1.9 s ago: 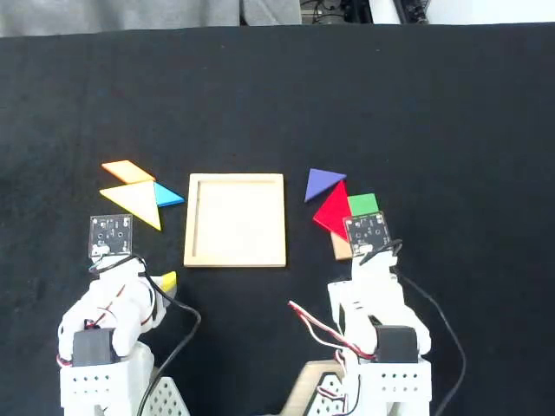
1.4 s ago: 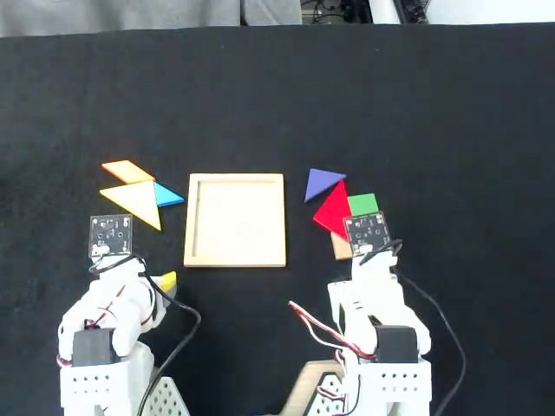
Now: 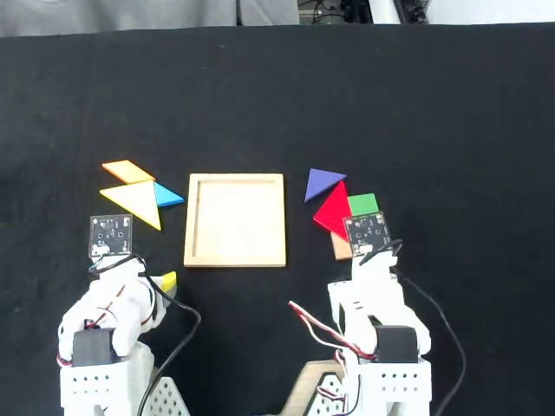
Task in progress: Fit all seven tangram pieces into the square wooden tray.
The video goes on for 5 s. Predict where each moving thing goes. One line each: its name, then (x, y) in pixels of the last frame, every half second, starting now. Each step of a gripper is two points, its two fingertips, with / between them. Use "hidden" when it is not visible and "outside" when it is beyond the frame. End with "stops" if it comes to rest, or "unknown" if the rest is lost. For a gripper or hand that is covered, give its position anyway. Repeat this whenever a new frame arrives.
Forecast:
left gripper: (172, 276)/(175, 273) (172, 276)/(175, 273) (172, 276)/(175, 273) (172, 276)/(175, 273) (172, 276)/(175, 273) (172, 276)/(175, 273) (199, 286)/(202, 284) (211, 290)/(215, 289) (199, 283)/(202, 282) (189, 279)/(193, 277) (189, 279)/(193, 277)
right gripper: (357, 238)/(364, 238) (357, 238)/(364, 238) (357, 238)/(364, 238) (357, 238)/(364, 238) (357, 238)/(364, 238) (357, 238)/(364, 238) (355, 206)/(363, 205) (352, 187)/(370, 182) (351, 187)/(383, 180) (349, 188)/(384, 179) (331, 194)/(365, 184)

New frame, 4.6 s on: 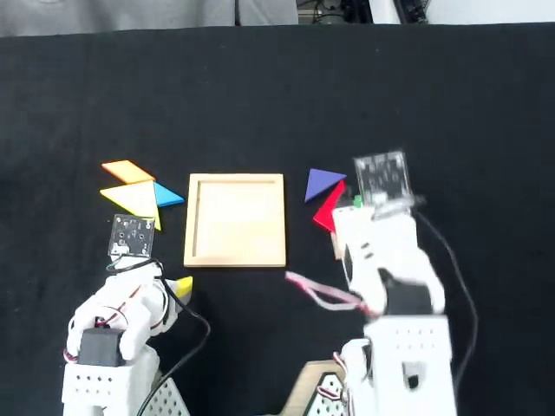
large red triangle: (336, 214) hidden (336, 214) (335, 215) (334, 215) (334, 218) (334, 220) (334, 223) hidden (336, 234) (335, 231)
purple triangle: (321, 182) (321, 182) hidden hidden hidden hidden hidden hidden (309, 174) hidden hidden
right gripper: (349, 187)/(384, 179) (326, 196)/(361, 185) (323, 203)/(356, 189) (321, 204)/(353, 189) (319, 205)/(350, 190) (319, 212)/(348, 193) (319, 218)/(345, 197) (318, 224)/(343, 200) (322, 232)/(342, 208) stops

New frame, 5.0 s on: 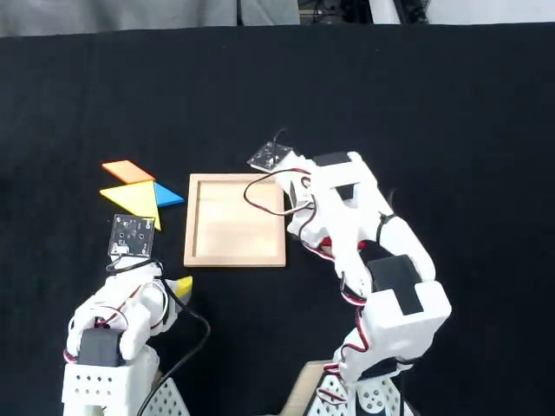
large red triangle: (335, 231) (310, 223) hidden hidden hidden hidden (262, 191) (261, 206) (249, 229) (246, 231) (244, 228)
right gripper: (322, 230)/(341, 209) (299, 223)/(316, 202) (264, 215)/(283, 195) (256, 213)/(275, 193) (260, 208)/(277, 185) (266, 201)/(279, 176) (250, 186)/(273, 172) (245, 195)/(272, 186) (232, 216)/(261, 210) (226, 207)/(256, 202) (232, 216)/(259, 206)

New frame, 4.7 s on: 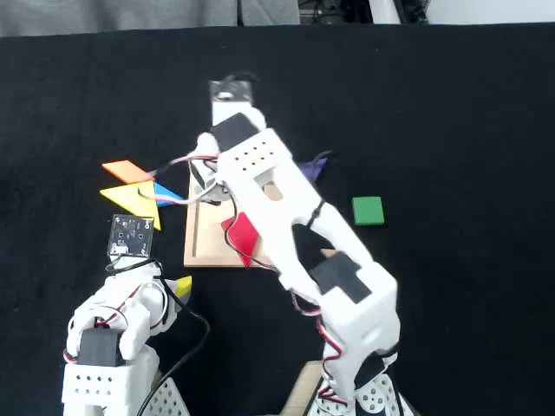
large red triangle: (245, 229) (243, 228) (240, 225) (234, 220) (234, 220) (237, 224) (235, 229) (234, 235) (235, 247) (228, 258) (228, 258)
square wooden tray: (235, 220) (235, 220) (235, 220) (235, 220) (235, 220) (235, 220) (234, 221) (234, 221) (234, 225) (230, 233) (230, 234)
right gripper: (224, 200)/(255, 196) (237, 226)/(261, 212) (245, 233)/(264, 215) (244, 212)/(262, 197) (252, 200)/(268, 188) (263, 196)/(274, 188) (257, 205)/(267, 199) (250, 213)/(258, 208) (231, 218)/(238, 213) (220, 215)/(228, 210) (227, 226)/(235, 220)

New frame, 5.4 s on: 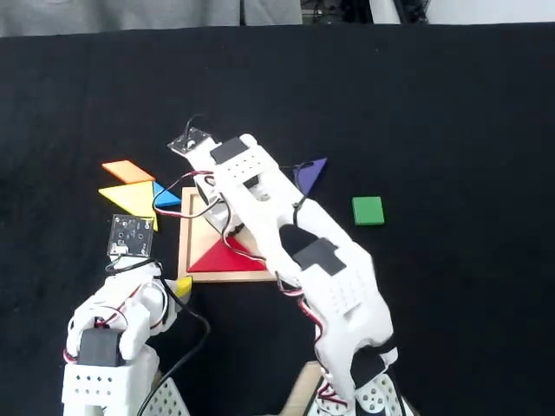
large red triangle: (227, 258) (226, 258) (227, 258) (227, 258) (227, 258) (225, 252) (221, 243) (221, 243) (221, 243) (226, 242) (231, 241)
square wooden tray: (229, 234) (228, 234) (228, 234) (228, 234) (229, 233) (228, 228) (227, 220) (227, 220) (227, 220) (230, 219) (234, 218)
right gripper: (232, 234)/(240, 228) (234, 219)/(240, 212) (240, 205)/(244, 198) (244, 209)/(247, 202) (245, 200)/(248, 193) (248, 190)/(251, 183) (251, 181)/(255, 174) (264, 155)/(270, 149) (265, 209)/(272, 205) (268, 207)/(275, 203) (270, 204)/(277, 201)

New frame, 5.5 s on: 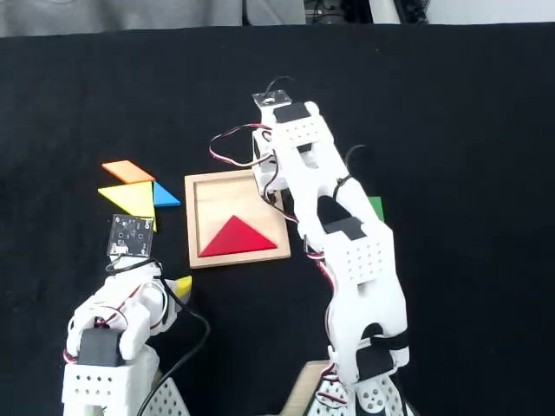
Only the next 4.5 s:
large yellow triangle: (135, 200) (135, 200) (135, 200) (135, 200) (135, 200) (135, 200) (133, 202) (124, 209) (117, 211) (113, 223)
left gripper: (188, 279)/(192, 277) (188, 279)/(192, 277) (132, 256)/(135, 254) (99, 234)/(109, 226) (107, 222)/(126, 207) (113, 214)/(145, 188) (117, 221)/(161, 179) (116, 222)/(157, 183) (108, 227)/(148, 189) (106, 234)/(122, 224)
right gripper: (272, 202)/(279, 199) (272, 184)/(279, 182) (301, 182)/(308, 178) (327, 198)/(335, 193) (337, 213)/(345, 210) (345, 224)/(353, 223) stops

